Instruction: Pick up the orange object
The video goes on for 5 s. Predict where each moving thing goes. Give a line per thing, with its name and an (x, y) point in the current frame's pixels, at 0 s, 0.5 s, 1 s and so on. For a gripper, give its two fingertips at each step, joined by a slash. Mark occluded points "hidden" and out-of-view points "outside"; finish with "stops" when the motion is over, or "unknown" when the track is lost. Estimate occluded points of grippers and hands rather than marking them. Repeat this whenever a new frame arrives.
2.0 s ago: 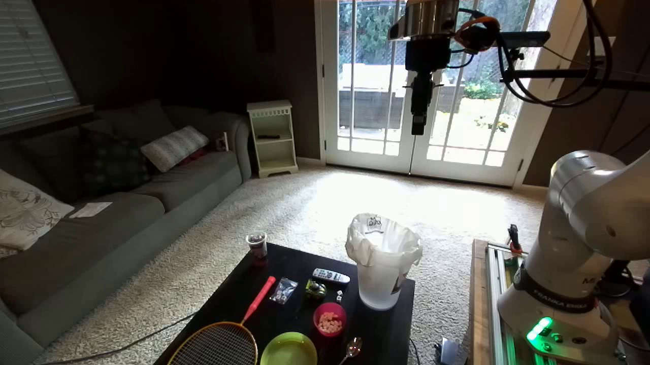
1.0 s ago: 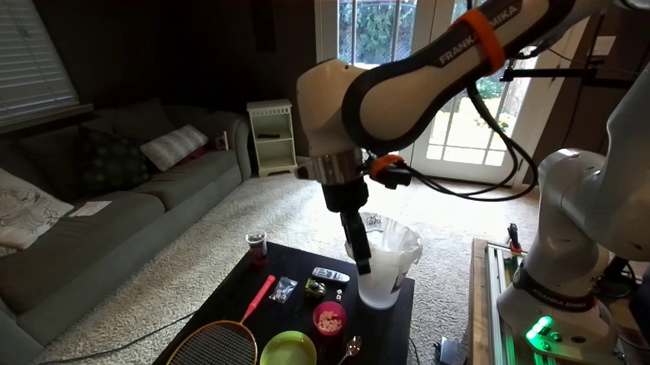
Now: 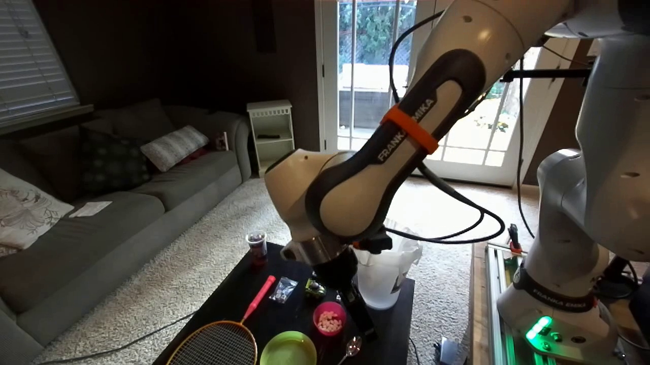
gripper: (357, 306)/(371, 336) outside outside outside outside outside outside outside outside outside outside

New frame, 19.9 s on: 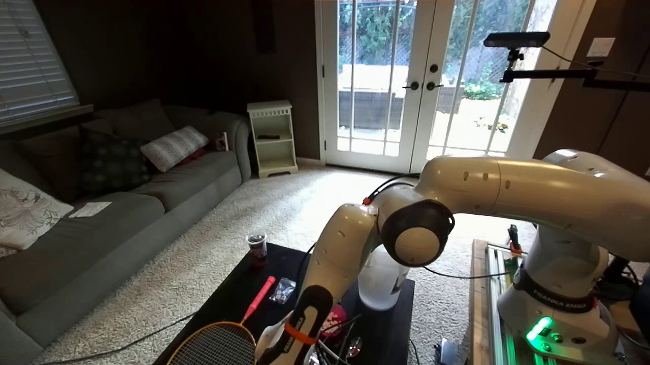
gripper: outside outside (384, 357)/outside (364, 328)/(375, 352) (354, 322)/(367, 352) (345, 321)/(354, 351) (342, 318)/(349, 347) (338, 327)/(346, 356) (340, 328)/(347, 356) (348, 315)/(357, 344) (357, 309)/(364, 338)

